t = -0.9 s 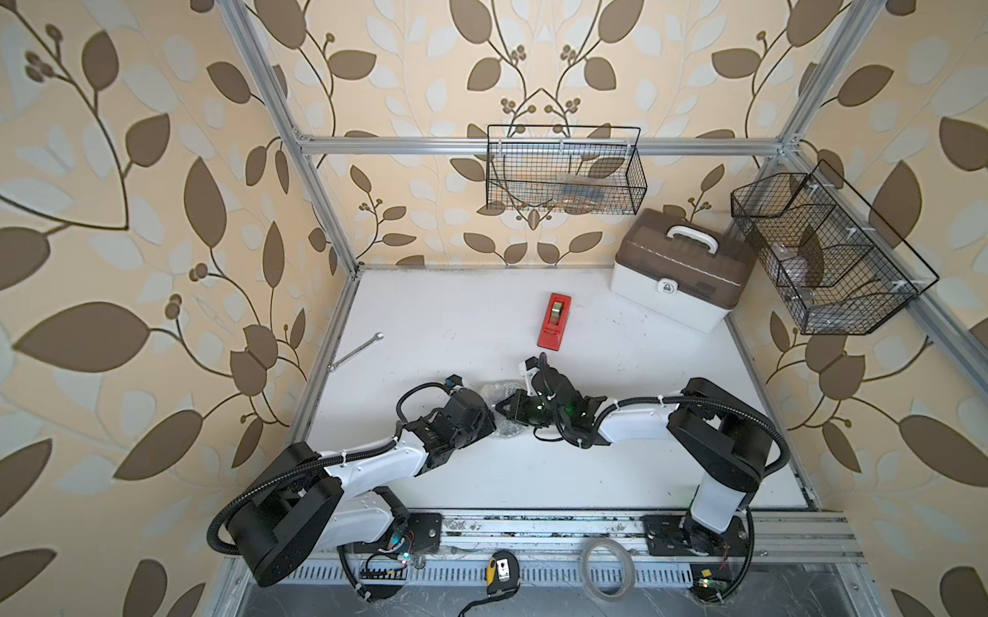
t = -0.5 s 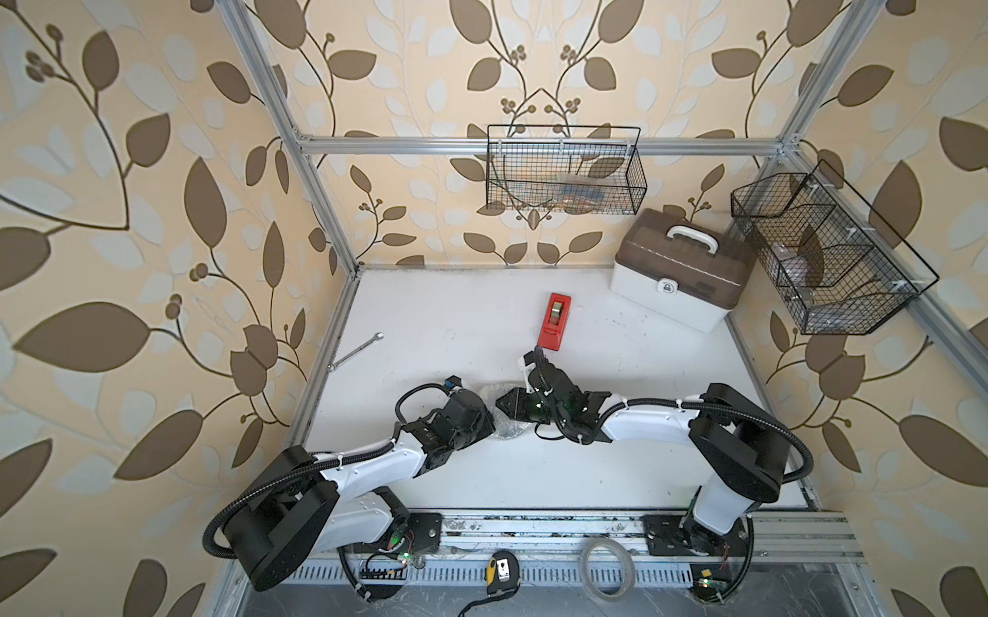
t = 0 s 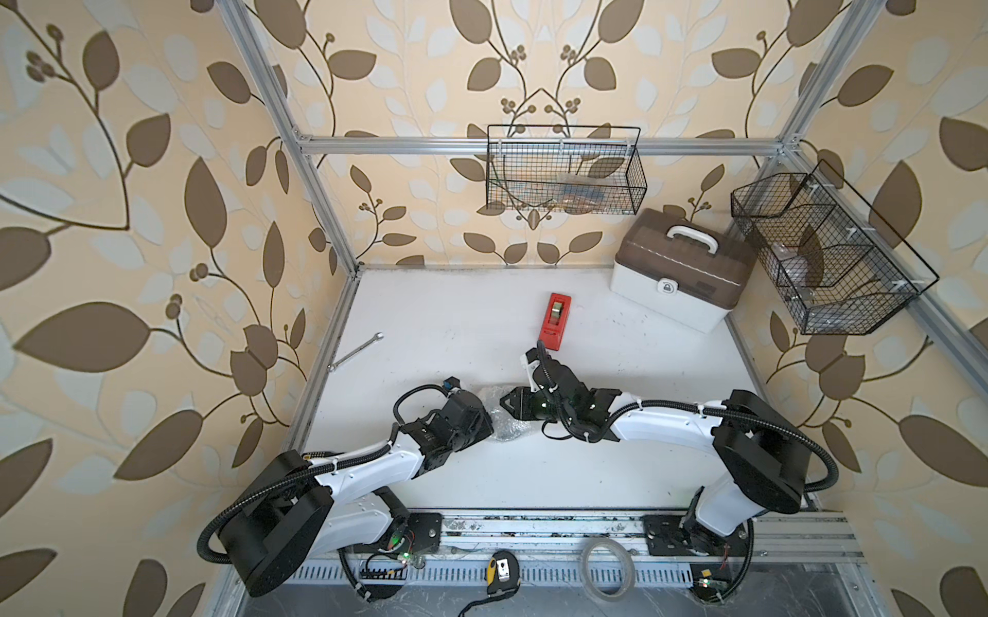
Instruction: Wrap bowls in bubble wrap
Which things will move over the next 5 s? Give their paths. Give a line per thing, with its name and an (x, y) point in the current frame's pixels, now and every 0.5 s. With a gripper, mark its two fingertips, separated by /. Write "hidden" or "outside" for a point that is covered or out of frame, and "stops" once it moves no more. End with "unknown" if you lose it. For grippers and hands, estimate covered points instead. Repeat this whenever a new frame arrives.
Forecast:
robot's right gripper: (501, 402)/(510, 402) (514, 387)/(523, 383) (502, 391)/(510, 383) (502, 391)/(506, 387) (507, 386)/(507, 385) (510, 384)/(511, 383) (510, 381)/(511, 380) (518, 382)/(522, 379) (519, 372)/(529, 365) (505, 394)/(515, 382) (510, 395)/(514, 390)

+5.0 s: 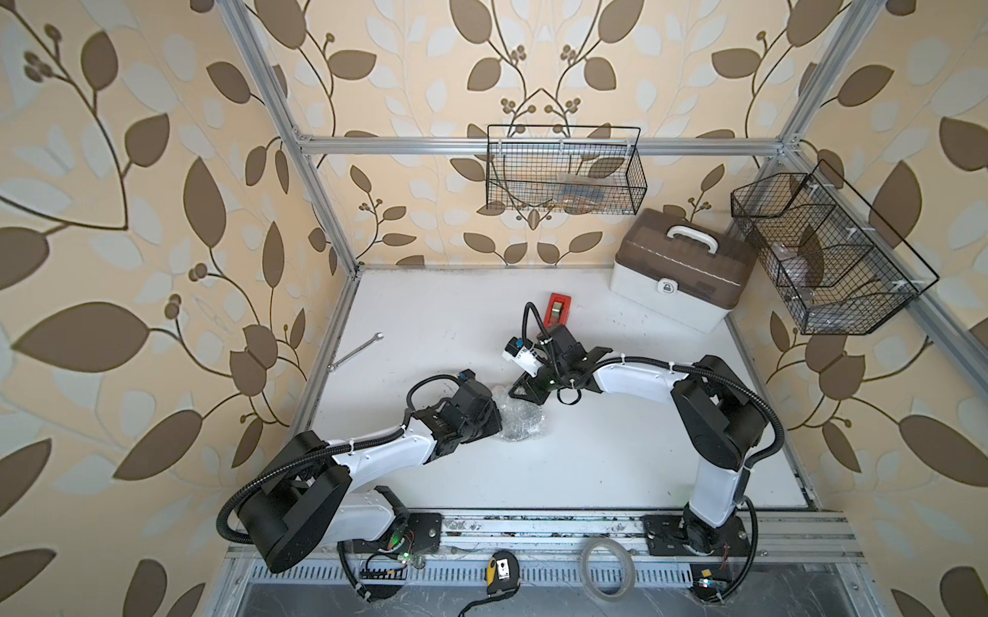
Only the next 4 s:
robot's left gripper: (496, 419)/(499, 418) (489, 417)/(498, 414) (480, 418)/(498, 414) (471, 416)/(495, 410) (457, 415)/(487, 407) (445, 415)/(477, 406) (371, 382)/(416, 365) (372, 380)/(410, 369) (381, 368)/(419, 360)
robot's right gripper: (510, 395)/(514, 390) (511, 392)/(512, 391) (508, 392)/(513, 387) (507, 385)/(513, 379) (509, 382)/(515, 376) (510, 378)/(516, 372) (586, 343)/(621, 341) (669, 354)/(712, 367) (651, 369)/(689, 374)

